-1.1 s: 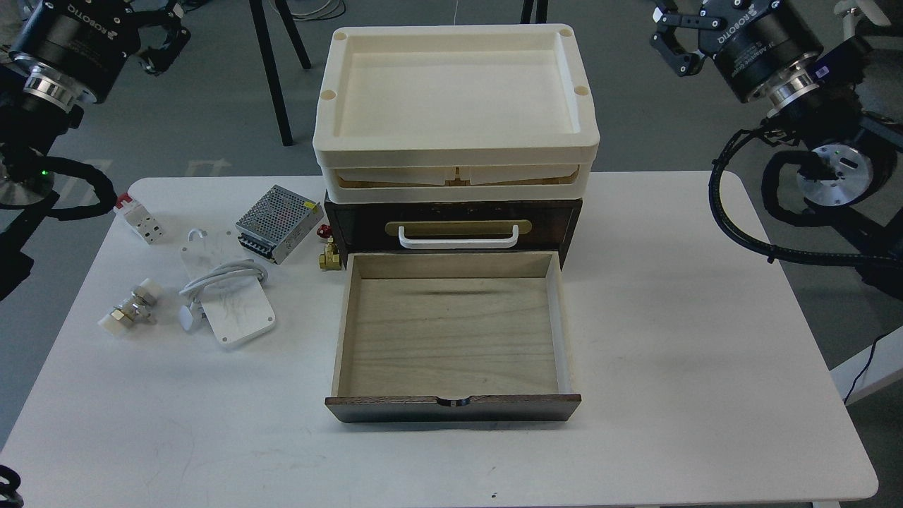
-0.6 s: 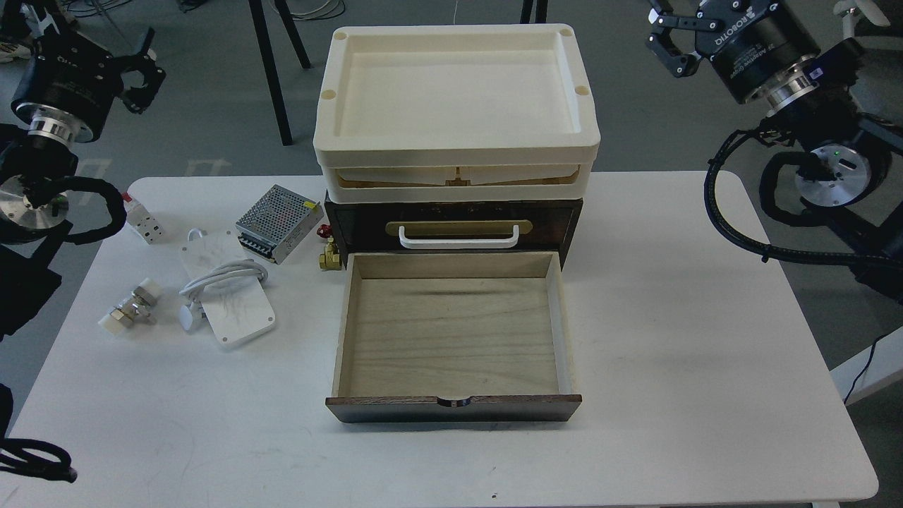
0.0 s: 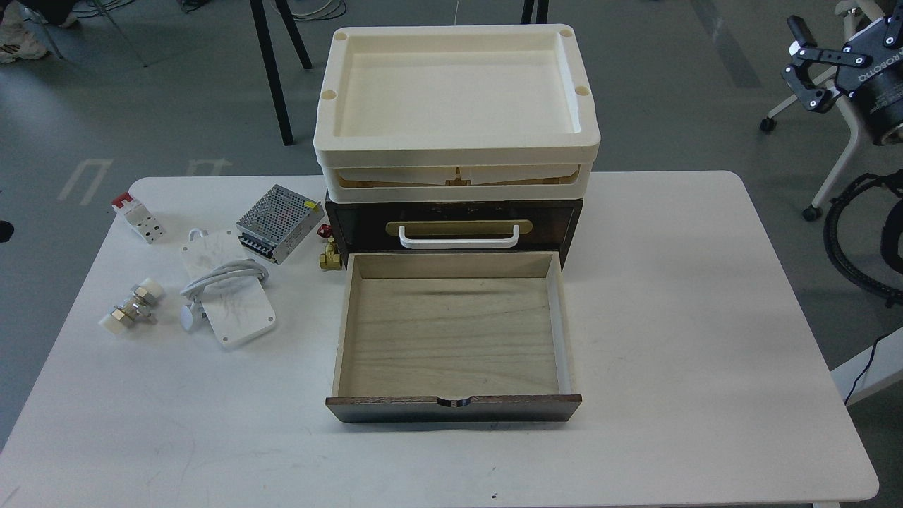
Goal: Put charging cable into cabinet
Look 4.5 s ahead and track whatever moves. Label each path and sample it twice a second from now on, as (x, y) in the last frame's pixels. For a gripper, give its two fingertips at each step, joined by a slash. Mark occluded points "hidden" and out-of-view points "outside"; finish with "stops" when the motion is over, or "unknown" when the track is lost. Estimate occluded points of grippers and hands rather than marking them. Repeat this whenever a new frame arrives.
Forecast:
white power strip with coiled charging cable: (227, 289) (227, 289) (227, 289) (228, 289) (232, 291) (250, 286) (338, 308) (426, 335) (439, 337) (447, 340)
robot's left gripper: outside (267, 198)/(228, 171) (204, 254)/(157, 219) (242, 275)/(201, 247) (224, 281)/(224, 280) (211, 238)/(211, 238) (319, 299)/(319, 299) (411, 300)/(411, 300) (410, 297)/(380, 289) (304, 174)/(292, 201)
robot's right gripper: outside/(799, 10) outside/(845, 51) outside/(842, 65) outside/(842, 69) outside/(842, 75) outside/(844, 85) outside/(849, 76) outside/(853, 73) outside/(854, 70) outside/(827, 33)

